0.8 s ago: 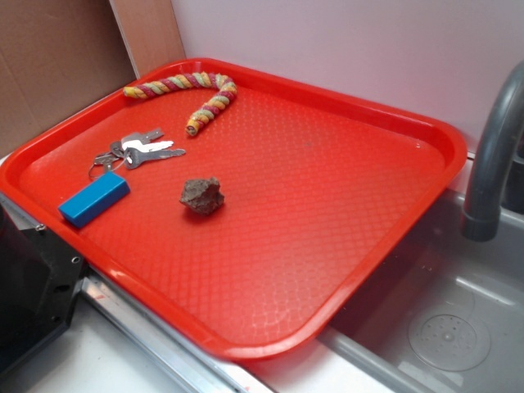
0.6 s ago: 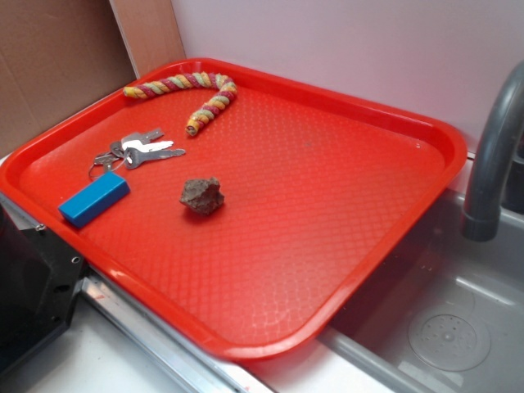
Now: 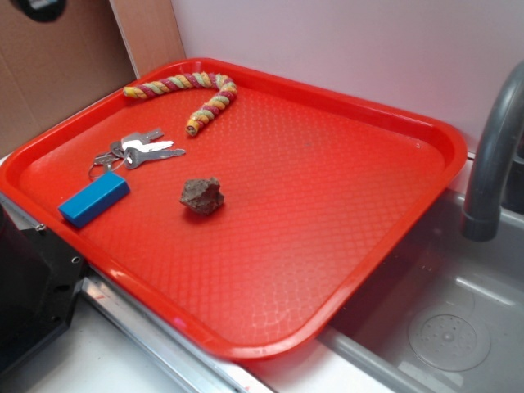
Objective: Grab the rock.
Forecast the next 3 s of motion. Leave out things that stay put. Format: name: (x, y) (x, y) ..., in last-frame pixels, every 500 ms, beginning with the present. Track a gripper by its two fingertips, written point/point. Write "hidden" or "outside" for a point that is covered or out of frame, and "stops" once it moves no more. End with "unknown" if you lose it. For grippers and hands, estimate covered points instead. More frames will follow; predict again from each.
robot's right gripper: outside/(59, 16) (114, 34)/(102, 61) (150, 68)/(110, 113) (177, 115)/(149, 165) (219, 172)/(186, 221) (223, 189)/(196, 228) (213, 176)/(196, 212)

